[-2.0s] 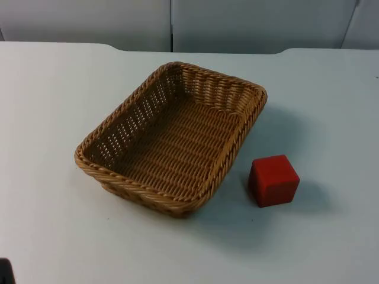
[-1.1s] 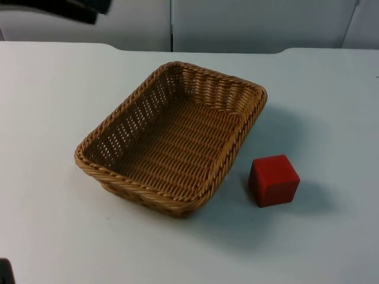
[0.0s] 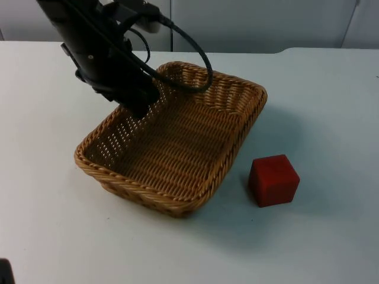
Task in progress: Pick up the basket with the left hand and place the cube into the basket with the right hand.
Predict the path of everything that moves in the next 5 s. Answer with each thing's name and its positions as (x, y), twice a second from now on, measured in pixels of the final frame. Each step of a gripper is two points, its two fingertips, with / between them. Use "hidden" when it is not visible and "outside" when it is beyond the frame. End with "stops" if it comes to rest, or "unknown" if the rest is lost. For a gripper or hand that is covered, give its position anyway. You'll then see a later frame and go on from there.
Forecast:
brown wicker basket: (172, 138) (178, 138) (163, 115) (166, 100) (171, 94) stops
robot's left gripper: (119, 102)/(143, 116) (129, 124)/(137, 128) (115, 97)/(121, 97) (120, 86)/(126, 85) (126, 80)/(132, 79) stops
robot's right gripper: outside outside outside outside outside outside outside outside outside outside (376, 102)/outside

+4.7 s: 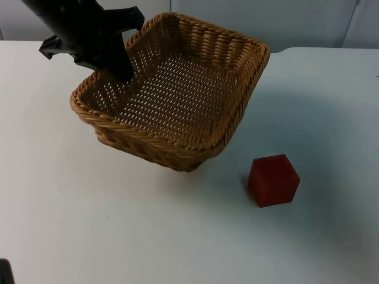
brown wicker basket: (172, 92) (172, 92) (170, 82) (169, 70) (167, 63) (166, 61) stops
red cube: (274, 180) (274, 180) (274, 180) (274, 180) (279, 176) (297, 107) hidden (208, 25) (202, 36) (196, 57) (193, 68)
robot's left gripper: (126, 79)/(132, 78) (126, 79)/(132, 78) (125, 73)/(131, 72) (122, 59)/(128, 58) (121, 55)/(127, 54) (120, 51)/(126, 49) stops
robot's right gripper: outside (321, 134)/(362, 128) (247, 147)/(303, 146) (239, 174)/(293, 172) (248, 193)/(290, 189) (288, 147)/(317, 147) outside (204, 15)/(232, 15) (182, 33)/(208, 33) (175, 1)/outside outside

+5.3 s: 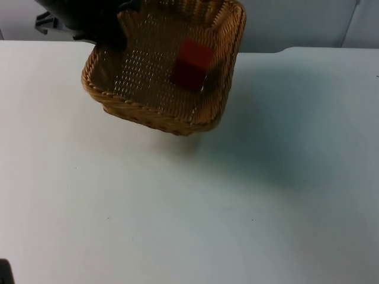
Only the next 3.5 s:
brown wicker basket: (165, 59) (172, 109) (171, 131) stops
red cube: (192, 65) (204, 115) (203, 132) stops
robot's left gripper: (120, 47)/(126, 45) (130, 94)/(135, 92) (108, 104)/(140, 100) (86, 9)/(86, 9) outside stops

